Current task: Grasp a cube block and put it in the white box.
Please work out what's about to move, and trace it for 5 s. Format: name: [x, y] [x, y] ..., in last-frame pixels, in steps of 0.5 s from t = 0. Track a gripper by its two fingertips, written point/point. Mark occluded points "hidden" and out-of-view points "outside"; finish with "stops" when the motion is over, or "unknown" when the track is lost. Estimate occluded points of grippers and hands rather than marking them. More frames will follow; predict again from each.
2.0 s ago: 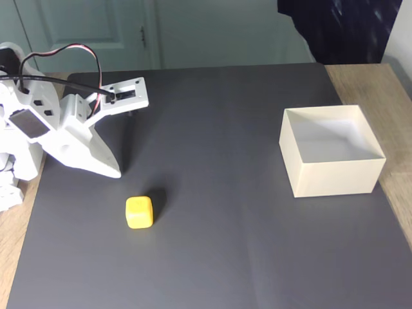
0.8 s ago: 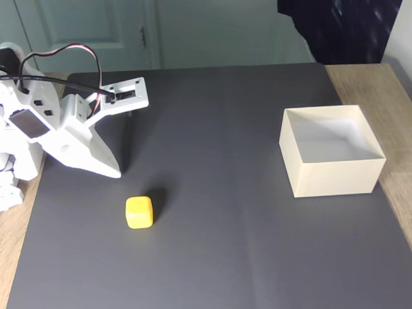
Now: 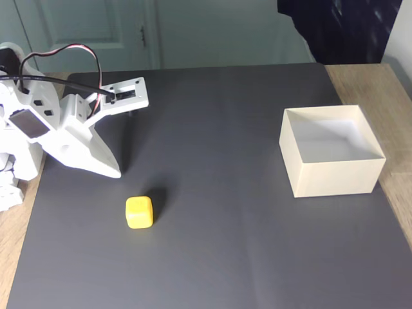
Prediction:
gripper: [112, 182]/[112, 182] [112, 182]/[112, 182] [112, 182]/[112, 182] [112, 182]/[112, 182] [114, 177]/[114, 177] [121, 156]/[121, 155] [144, 163]/[145, 163] [142, 193]/[143, 192] [141, 205]/[154, 199] [129, 214]/[158, 202] [134, 221]/[159, 212]

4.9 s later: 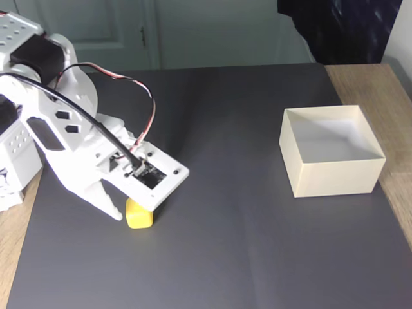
yellow cube: [139, 212] [141, 210] [142, 207] [174, 159] [222, 117] [275, 106] [329, 95] [350, 126] [352, 144] [345, 146] [341, 148]
gripper: [131, 221]/[156, 212] [140, 224]/[164, 215] [145, 221]/[160, 215] [160, 195]/[173, 188] [251, 79]/[259, 65] [328, 56]/[335, 40] [354, 100]/[362, 86] [365, 114]/[377, 93] [365, 117]/[389, 77] [329, 103]/[330, 102] [239, 94]/[240, 93]

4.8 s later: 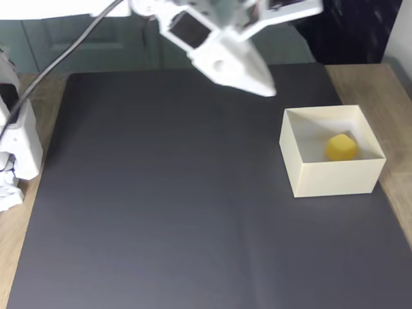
gripper: [280, 92]/[281, 92] [196, 102]/[197, 102] [154, 120]/[154, 119] [145, 130]/[145, 129] [125, 152]/[125, 152] [115, 161]/[115, 161] [113, 170]/[113, 169] stops

